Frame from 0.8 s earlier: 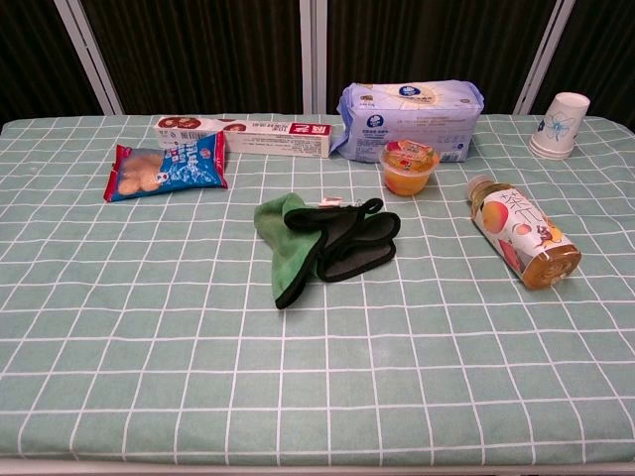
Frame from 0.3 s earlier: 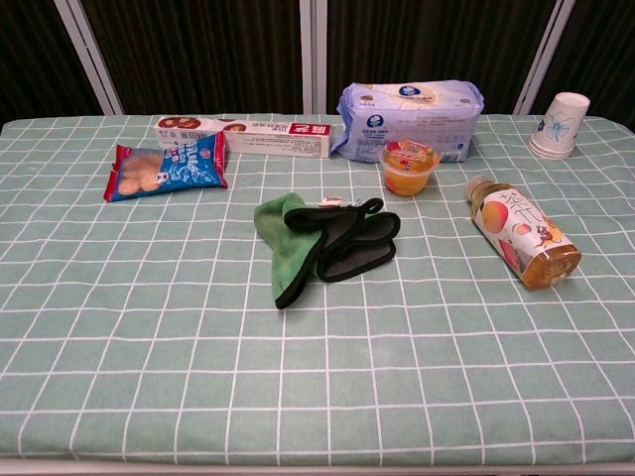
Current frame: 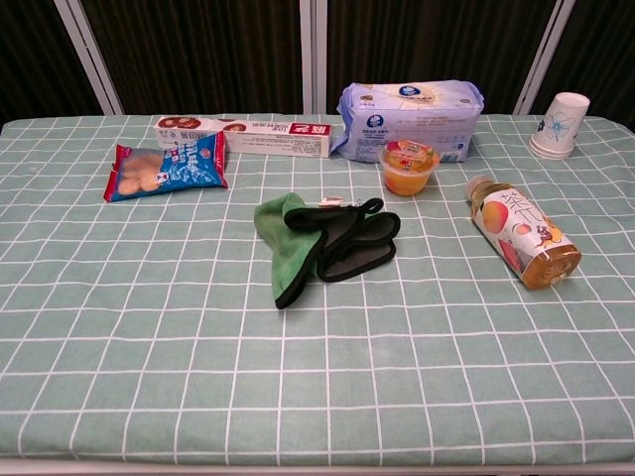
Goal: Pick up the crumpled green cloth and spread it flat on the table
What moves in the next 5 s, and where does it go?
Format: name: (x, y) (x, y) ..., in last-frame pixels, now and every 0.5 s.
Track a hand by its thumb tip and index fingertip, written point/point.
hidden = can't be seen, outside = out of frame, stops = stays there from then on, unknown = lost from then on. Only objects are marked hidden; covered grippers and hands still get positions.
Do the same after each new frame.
green cloth with black edging: (321, 243) (321, 243) (321, 243) (321, 242) (315, 228) (282, 181) (256, 157) (242, 160) (236, 160) (240, 156) (237, 143)
left robot hand: outside outside outside outside outside (71, 173)/(52, 140) (121, 180)/(115, 142) (177, 179)/(173, 155) (186, 191)/(174, 170) (158, 192)/(159, 167) (115, 152)/(129, 128)
right robot hand: outside outside (352, 216)/(347, 185) (317, 208)/(315, 196) (306, 166)/(302, 155) (262, 83)/(258, 71) (232, 48)/(229, 35) (218, 56)/(216, 42) (214, 54)/(213, 40) (229, 50)/(228, 36) (263, 42)/(266, 27)

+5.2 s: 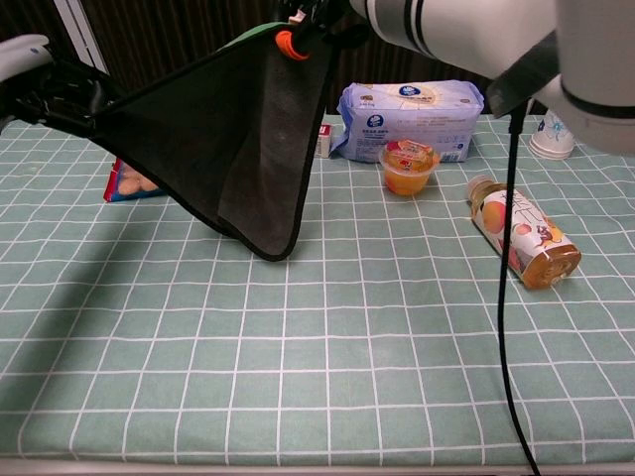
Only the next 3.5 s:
green cloth with black edging: (232, 134) (216, 105) (224, 106) (218, 182) (227, 241) (250, 295) (260, 297) (260, 297)
left robot hand: (97, 129)/(113, 106) (71, 40)/(82, 24) (65, 65)/(74, 46) (75, 161)/(62, 145) (86, 259)/(93, 238) (119, 319)/(164, 243) (112, 292)/(155, 210) outside
right robot hand: (279, 37)/(285, 21) (297, 9)/(300, 3) (308, 45)/(307, 27) (325, 138)/(319, 113) (334, 207)/(323, 191) (358, 301)/(340, 268) (467, 259)/(435, 167) (594, 177)/(564, 71)

